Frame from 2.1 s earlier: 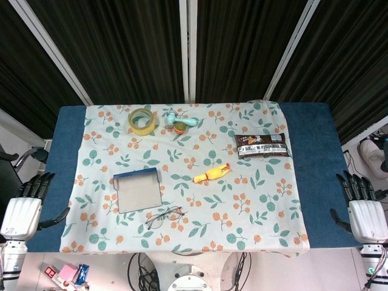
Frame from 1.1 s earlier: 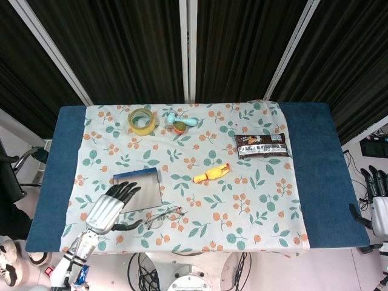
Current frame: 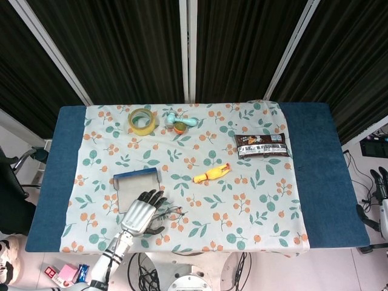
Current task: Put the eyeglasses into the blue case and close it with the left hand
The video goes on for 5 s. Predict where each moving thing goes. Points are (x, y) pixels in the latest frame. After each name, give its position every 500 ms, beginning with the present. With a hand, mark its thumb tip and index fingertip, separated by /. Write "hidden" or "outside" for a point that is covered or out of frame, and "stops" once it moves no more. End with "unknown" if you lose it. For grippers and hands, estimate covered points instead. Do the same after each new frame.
thin-framed eyeglasses: (165, 218) (165, 218) (159, 215) (156, 212) (154, 212) (154, 212) (151, 206) (147, 196) (138, 187) (136, 184) (135, 183)
left robot hand: (164, 227)/(167, 198) (167, 226)/(169, 199) (156, 220)/(163, 198) (152, 221)/(158, 198) (154, 214)/(156, 199) (155, 213)/(156, 199) (151, 207)/(153, 195) (146, 196)/(147, 186) (139, 184)/(141, 176) (137, 182)/(139, 172) (136, 181)/(139, 170)
right robot hand: (358, 204)/(370, 169) (357, 204)/(370, 169) (356, 205)/(370, 170) (354, 205)/(366, 170) stops

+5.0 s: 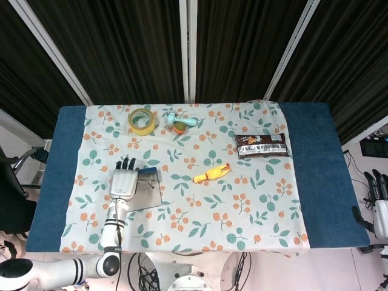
thin-framed eyeglasses: (135, 183) (137, 186) (137, 185) (135, 182) (134, 180) (133, 179) (133, 179) (133, 178) (132, 178) (130, 169) (130, 167)
blue glasses case: (138, 190) (138, 190) (138, 190) (138, 190) (137, 190) (135, 189) (135, 189) (135, 188) (134, 187) (130, 176) (130, 170)
left robot hand: (136, 181)/(139, 170) (139, 185)/(143, 161) (142, 191)/(146, 155) (143, 185)/(147, 149) (134, 179)/(138, 144) (132, 179)/(137, 143) (138, 193)/(145, 158) (142, 203)/(149, 169) (143, 206)/(150, 175) (136, 195)/(140, 179) (129, 185)/(130, 173)

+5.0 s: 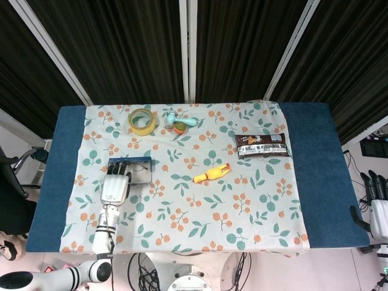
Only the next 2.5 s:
thin-framed eyeglasses: (130, 167) (134, 179) (137, 184) hidden hidden hidden
blue glasses case: (130, 170) (135, 180) (139, 184) (141, 182) stops
left robot hand: (129, 185)/(130, 173) (132, 189)/(133, 171) (133, 189)/(135, 162) (138, 184)/(142, 156) (141, 180)/(150, 153) (140, 178)/(150, 149)

